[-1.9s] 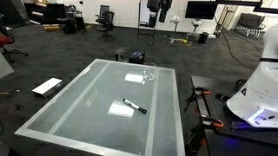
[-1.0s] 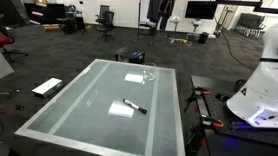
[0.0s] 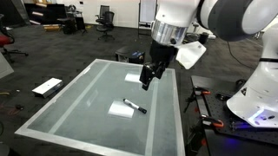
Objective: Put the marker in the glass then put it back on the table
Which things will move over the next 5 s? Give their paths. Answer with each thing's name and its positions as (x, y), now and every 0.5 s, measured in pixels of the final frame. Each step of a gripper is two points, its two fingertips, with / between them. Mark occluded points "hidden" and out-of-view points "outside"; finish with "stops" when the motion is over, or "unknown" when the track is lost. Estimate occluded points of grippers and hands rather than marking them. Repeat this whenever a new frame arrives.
black and white marker: (135, 106) (135, 106) (135, 106) (135, 106) (135, 106) (135, 106) (135, 106) (132, 106) (131, 91) (137, 66) (141, 58)
gripper: (157, 78)/(145, 88) (151, 86)/(139, 96) (144, 91)/(133, 101) (140, 95)/(129, 105) (138, 97)/(127, 107) (138, 99)/(126, 109) (135, 103)/(129, 108) (132, 104)/(130, 106) (130, 91)/(128, 92) (136, 64)/(134, 66) (143, 49)/(140, 50)

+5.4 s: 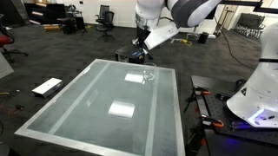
black and white marker: (145, 51) (147, 51) (150, 50) hidden hidden hidden hidden hidden hidden (149, 67) (149, 69)
gripper: (143, 49)/(141, 50) (147, 47)/(144, 49) (151, 45)/(148, 46) (153, 47)/(150, 47) (154, 47)/(151, 48) (155, 50)/(152, 50) (156, 51)/(153, 51) (155, 53)/(152, 53) (153, 56)/(151, 55) (154, 57)/(150, 57) (156, 57)/(146, 56)

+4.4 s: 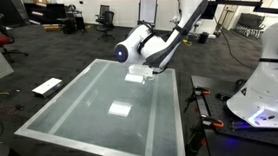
gripper: (153, 57)/(150, 57) (156, 57)/(147, 57) (156, 56)/(143, 54) (155, 49)/(142, 46) (157, 43)/(143, 40) (154, 40)/(138, 38) (153, 40)/(137, 40) (153, 42)/(138, 44) (154, 42)/(140, 46) (155, 42)/(143, 46) (156, 39)/(146, 43)

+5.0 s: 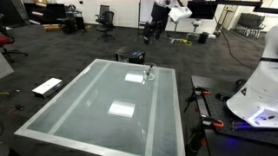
gripper: (156, 39)/(146, 43) (153, 42)/(145, 45) (154, 43)/(151, 43) (152, 39)/(151, 39) (148, 40)/(151, 40) (149, 40)/(153, 40) (147, 41)/(152, 40) (142, 42)/(150, 42) (146, 45)/(157, 45) (147, 46)/(160, 46) (148, 49)/(161, 50)

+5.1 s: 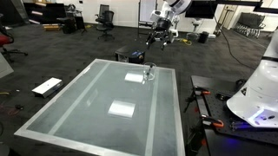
gripper: (148, 49)/(161, 50) (148, 50)/(161, 51) (148, 53)/(161, 55) (148, 55)/(162, 58) (147, 57)/(161, 60) (145, 61)/(159, 63) (147, 64)/(161, 66) (148, 66)/(161, 67) (150, 68)/(159, 69) (152, 68)/(155, 69) (151, 67)/(154, 68)

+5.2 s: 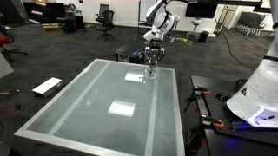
black and white marker: (152, 68) (151, 67) (150, 65) (152, 58) (152, 56) (149, 58) (145, 64) (135, 72) (123, 79) (120, 81) (119, 83)
gripper: (151, 67)/(154, 67) (150, 67)/(153, 67) (149, 63)/(153, 64) (151, 57)/(154, 57) (152, 52)/(156, 52) (149, 54)/(153, 54) (145, 61)/(150, 61) (131, 73)/(136, 74) (117, 81)/(120, 82) (112, 84)/(115, 85) (109, 84)/(111, 86)

